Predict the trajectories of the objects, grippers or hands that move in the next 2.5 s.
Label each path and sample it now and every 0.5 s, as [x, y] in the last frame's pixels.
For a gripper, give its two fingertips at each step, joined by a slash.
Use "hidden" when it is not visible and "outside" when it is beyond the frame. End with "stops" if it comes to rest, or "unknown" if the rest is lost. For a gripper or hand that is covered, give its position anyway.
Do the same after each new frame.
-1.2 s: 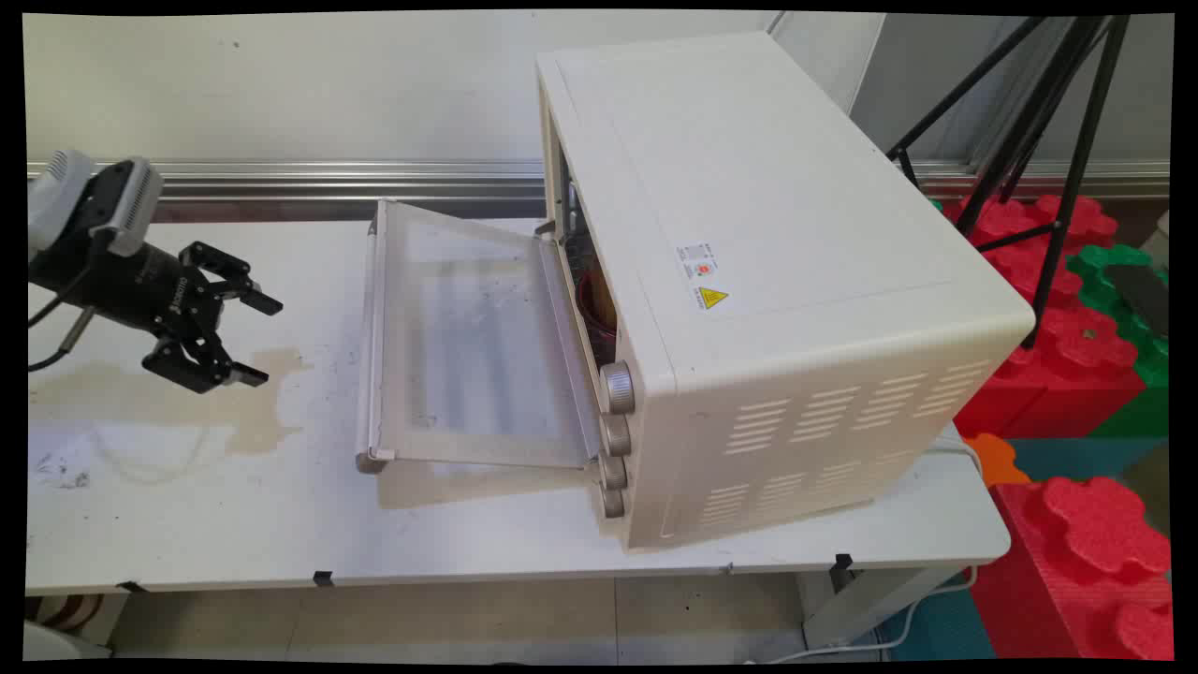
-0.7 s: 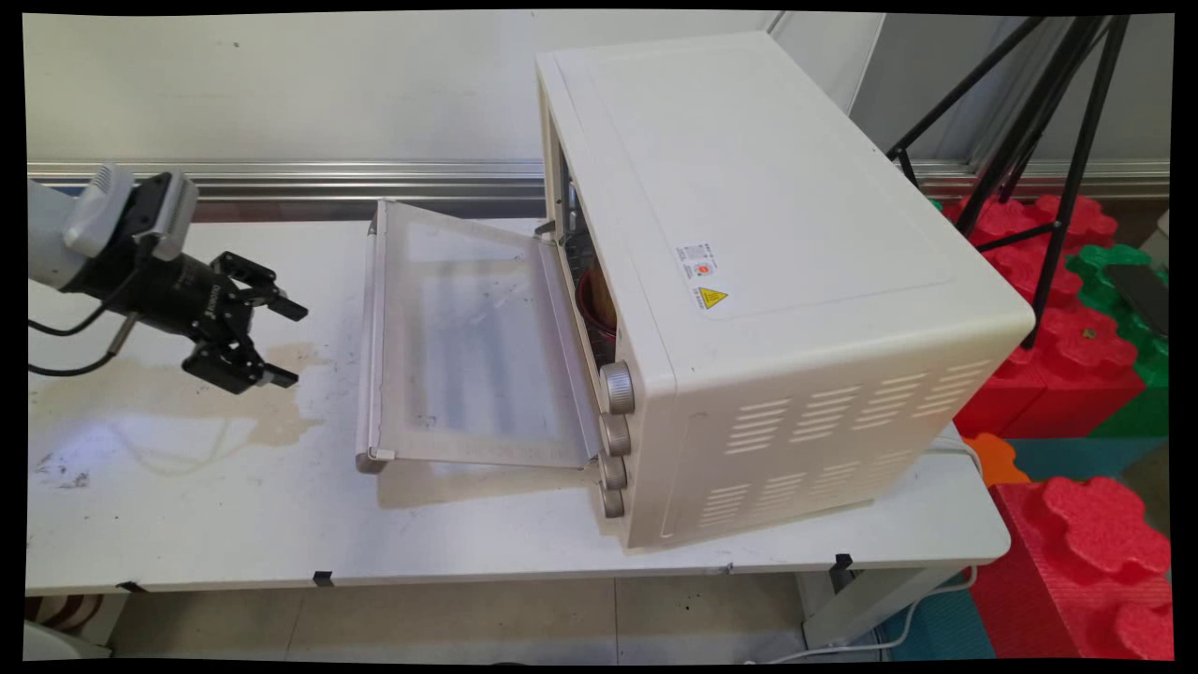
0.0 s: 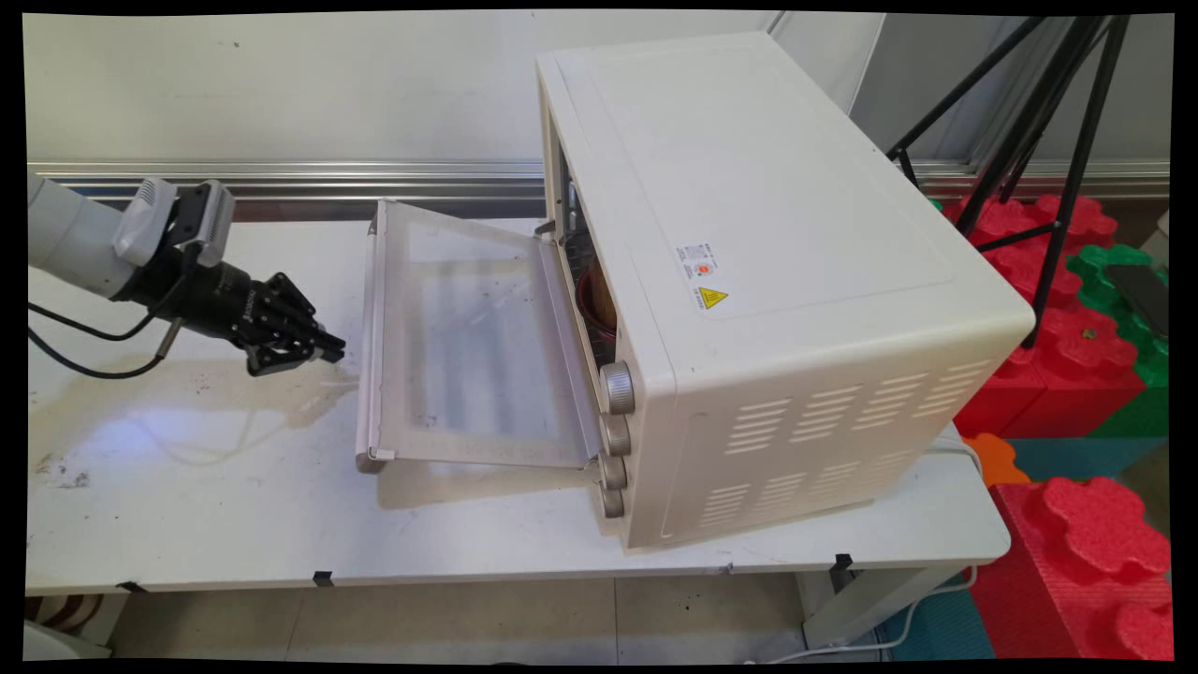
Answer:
glass oven door: [468, 337] [468, 337] [469, 333] [476, 319] [493, 300] [513, 285]
black robot gripper: [343, 344]/[339, 356] [361, 342]/[357, 351] [372, 329]/[368, 339] [380, 305]/[377, 316] [404, 271]/[401, 282] [438, 245]/[434, 257]

